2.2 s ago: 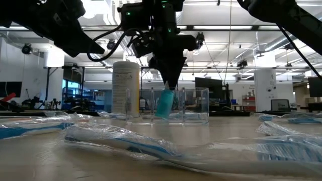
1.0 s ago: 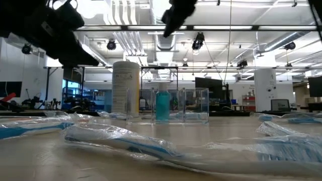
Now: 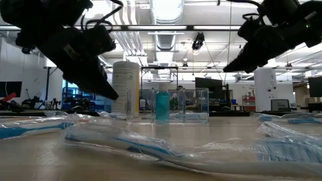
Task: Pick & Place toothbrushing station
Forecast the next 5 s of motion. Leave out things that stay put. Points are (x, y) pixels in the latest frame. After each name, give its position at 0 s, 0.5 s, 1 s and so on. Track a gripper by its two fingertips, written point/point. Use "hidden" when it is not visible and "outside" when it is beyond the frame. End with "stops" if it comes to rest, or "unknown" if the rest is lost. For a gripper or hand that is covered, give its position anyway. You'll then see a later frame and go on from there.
robot's left gripper: (118, 94)/(118, 94) (131, 106)/(131, 106) (133, 104)/(133, 104) (133, 72)/(133, 71) (127, 71)/(127, 70) (127, 70)/(127, 70) (127, 71)/(127, 70) (126, 73)/(125, 73) (119, 71)/(119, 71) outside outside
robot's right gripper: (223, 72)/(223, 72) (229, 84)/(229, 84) (227, 99)/(226, 99) (209, 111)/(210, 109) (203, 109)/(206, 107) (202, 111)/(204, 111) (199, 113)/(201, 112) (192, 119)/(194, 117) (199, 108)/(202, 106) (215, 71)/(213, 74) (220, 66)/(218, 68)

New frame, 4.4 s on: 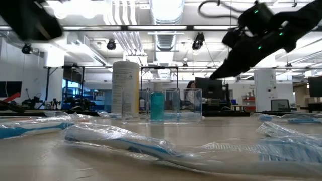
small blue mouthwash bottle: hidden hidden hidden hidden hidden hidden hidden (73, 19) (116, 19) (141, 19) (139, 21)
robot's left gripper: (19, 33)/(18, 32) outside outside outside outside outside outside (69, 11)/(68, 10) (127, 5)/(127, 4) (135, 12)/(135, 12) (134, 14)/(134, 14)
robot's right gripper: (211, 76)/(210, 78) (221, 68)/(219, 70) (218, 64)/(217, 66) (220, 67)/(219, 69) (220, 67)/(219, 69) (220, 67)/(219, 69) (220, 67)/(219, 69) (227, 25)/(219, 30) (211, 5)/(201, 7) (173, 14)/(166, 14) (161, 16)/(154, 18)

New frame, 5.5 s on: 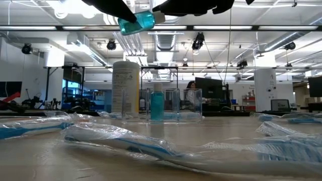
small blue mouthwash bottle: (140, 22) (141, 22) (140, 23) (152, 23) (167, 26) (162, 57) (161, 68) (161, 70) (160, 80) (159, 84) (159, 92)
robot's left gripper: (135, 16)/(134, 16) (135, 16)/(135, 16) (135, 16)/(135, 16) (129, 11)/(127, 8) (111, 16)/(110, 15) (106, 38)/(106, 38) (106, 37)/(106, 36) (104, 41)/(103, 41) stops
robot's right gripper: (161, 10)/(153, 12) (155, 15)/(151, 16) (154, 18)/(152, 18) (167, 15)/(163, 16) (177, 17)/(175, 19) (167, 44)/(166, 46) (164, 55)/(163, 56) (166, 58)/(165, 59) (165, 67)/(163, 68) (163, 71)/(162, 72) (162, 79)/(161, 80)

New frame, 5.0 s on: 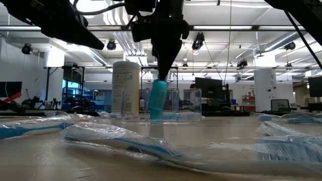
small blue mouthwash bottle: (159, 92) (158, 98) (156, 101) stops
robot's left gripper: (103, 42)/(103, 42) (103, 42)/(103, 42) (103, 42)/(103, 42) (104, 42)/(103, 41) (91, 68)/(91, 68) (97, 82)/(97, 82) (109, 91)/(109, 91) (116, 95)/(116, 95) (116, 94)/(116, 94) (112, 74)/(112, 73) (137, 70)/(137, 70)
robot's right gripper: (162, 79)/(161, 80) (162, 85)/(161, 86) (154, 84)/(153, 85) (156, 55)/(155, 58) (192, 20)/(191, 22) (211, 62)/(211, 63) (211, 93)/(211, 93) (193, 109)/(193, 109) (197, 110)/(197, 110) (208, 107)/(208, 107) (213, 110)/(213, 110)

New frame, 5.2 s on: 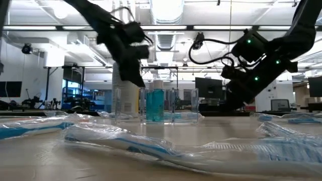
small blue mouthwash bottle: (174, 116) (174, 116) (174, 116) (174, 116) (174, 116) (176, 116) (185, 116) (188, 116) stops
robot's left gripper: (144, 86)/(144, 86) (154, 101)/(154, 101) (154, 104)/(154, 104) (158, 104)/(158, 104) (158, 110)/(158, 110) (160, 116)/(160, 116) (169, 109)/(169, 109) (167, 97)/(167, 97) (153, 39)/(154, 38) (129, 10)/(129, 10) (121, 17)/(121, 17)
robot's right gripper: (218, 115)/(218, 115) (220, 116)/(220, 116) (219, 114)/(219, 114) (217, 113)/(217, 113) (217, 112)/(217, 112) (216, 112)/(216, 112) (216, 112)/(217, 112) (215, 110)/(215, 110) (202, 101)/(202, 101) (195, 109)/(196, 108) (198, 122)/(198, 120)

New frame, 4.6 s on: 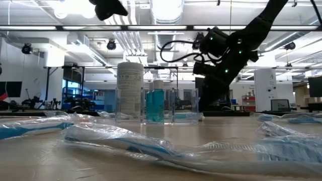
small blue mouthwash bottle: (188, 116) (188, 116) (188, 116) (194, 89) (197, 67) (199, 45) (199, 37) (199, 32) (197, 32) (195, 33) (194, 30)
robot's left gripper: (125, 12)/(125, 12) (121, 17)/(121, 17) (122, 19)/(122, 19) (126, 29)/(126, 28) (149, 32)/(149, 21) (154, 24)/(155, 11) (155, 24)/(158, 10) (174, 21)/(178, 7) (183, 33)/(188, 19) (188, 31)/(191, 19) (189, 25)/(191, 21)
robot's right gripper: (196, 112)/(197, 111) (198, 121)/(197, 119) (199, 121)/(199, 120) (202, 91)/(202, 90) (206, 55)/(205, 54) (208, 48)/(208, 46) (210, 40)/(210, 38) (208, 37)/(208, 34) (207, 39)/(207, 36) (204, 38)/(204, 35) (203, 37)/(203, 33)

